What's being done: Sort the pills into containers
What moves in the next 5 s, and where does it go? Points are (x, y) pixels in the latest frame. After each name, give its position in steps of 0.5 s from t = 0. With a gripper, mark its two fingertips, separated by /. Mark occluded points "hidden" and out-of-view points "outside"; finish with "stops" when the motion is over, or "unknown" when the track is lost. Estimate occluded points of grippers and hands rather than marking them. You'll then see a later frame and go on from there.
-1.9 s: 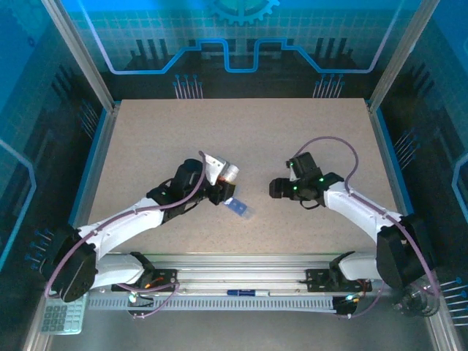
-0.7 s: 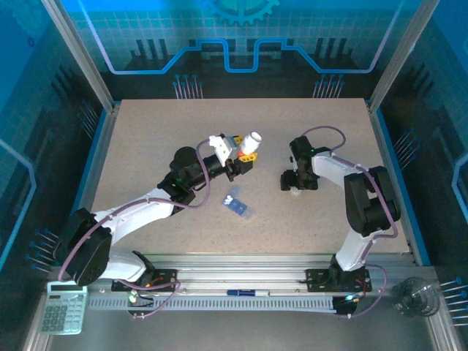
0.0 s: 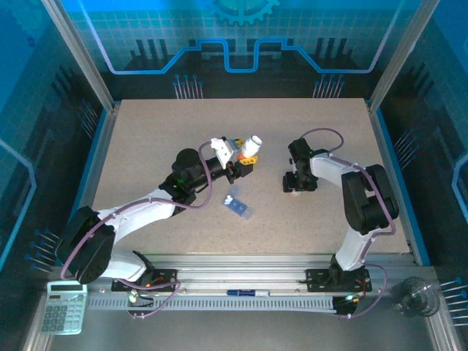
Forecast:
white pill bottle with orange label: (249, 148) (249, 151) (249, 152) (246, 153) (250, 156) (251, 159) (252, 161) (251, 164) (250, 165) stops
white bottle cap: (295, 190) (295, 190) (292, 178) hidden (273, 145) (268, 149) (261, 154) (259, 157) (257, 158) (256, 159) (255, 161)
robot's left gripper: (250, 147)/(256, 157) (250, 149)/(256, 160) (249, 152)/(255, 162) (245, 152)/(252, 161) (250, 156)/(255, 165) (254, 158)/(258, 167) (255, 160)/(259, 169) (254, 164)/(257, 174) (253, 165)/(256, 174) stops
robot's right gripper: (289, 190)/(302, 189) (291, 190)/(301, 189) (289, 182)/(298, 182) (280, 152)/(290, 152) (271, 143)/(280, 143) (263, 149)/(271, 149) (257, 154)/(264, 154) (255, 159)/(263, 158) (253, 158)/(260, 160) stops

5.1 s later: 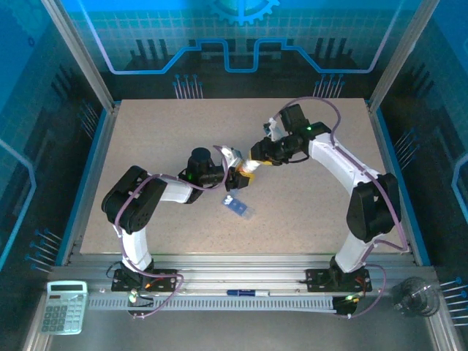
white pill bottle with orange label: (247, 167) (251, 165) (251, 157) (251, 149) (251, 145) stops
white bottle cap: (254, 162) (256, 159) (255, 150) (255, 140) (254, 136) (254, 137) (254, 137) hidden hidden (256, 134) (255, 136)
robot's left gripper: (251, 168)/(254, 176) (255, 163)/(258, 173) (256, 156)/(259, 166) (256, 144)/(259, 153) stops
robot's right gripper: (250, 160)/(258, 162) (245, 159)/(257, 163) (251, 141)/(269, 146) (262, 127)/(277, 128) (250, 129)/(264, 128) (250, 134)/(260, 133) (252, 134)/(259, 134) (251, 135)/(260, 137) (251, 135)/(266, 140) (260, 125)/(277, 124) (255, 136)/(269, 132)

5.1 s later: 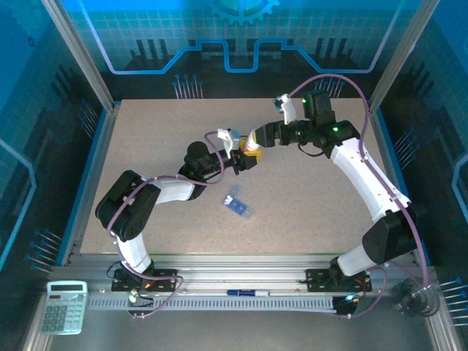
robot's right gripper: (254, 136)/(268, 132) (253, 136)/(264, 134) (251, 137)/(258, 136) (249, 141)/(263, 142) (258, 132)/(275, 130) (251, 134)/(265, 132) (252, 135)/(262, 134) (252, 136)/(260, 136) (250, 140)/(263, 142) (256, 131)/(273, 131) (251, 137)/(265, 135)

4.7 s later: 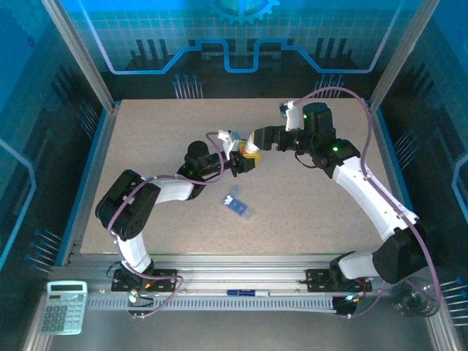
robot's right gripper: (254, 135)/(271, 133) (251, 137)/(264, 135) (252, 138)/(259, 138) (248, 139)/(258, 140) (251, 137)/(270, 139) (252, 131)/(268, 129) (251, 137)/(263, 135) (250, 138)/(258, 137) (250, 140)/(261, 141) (255, 136)/(271, 136) (251, 134)/(265, 131)

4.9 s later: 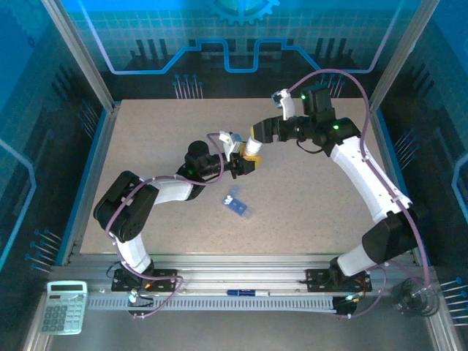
robot's right gripper: (252, 131)/(266, 128) (249, 140)/(260, 137) (249, 141)/(257, 139) (248, 141)/(259, 142) (261, 133)/(277, 132) (249, 139)/(264, 134) (248, 141)/(259, 137) (249, 143)/(257, 142) (248, 144)/(263, 146) (253, 130)/(268, 127) (247, 144)/(261, 139)

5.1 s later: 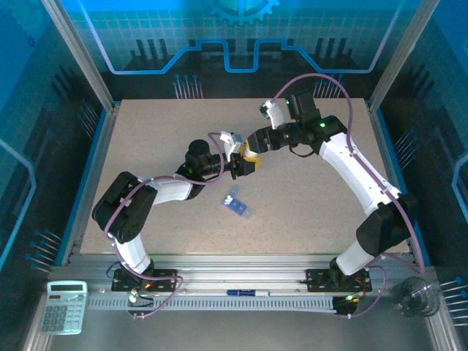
robot's right gripper: (248, 144)/(260, 139) (251, 146)/(258, 144) (252, 145)/(269, 145) (254, 132)/(269, 129) (251, 142)/(260, 139) (251, 143)/(258, 142) (250, 145)/(263, 146) (264, 135)/(281, 132) (253, 141)/(267, 135) (250, 143)/(262, 139) (250, 144)/(258, 142)

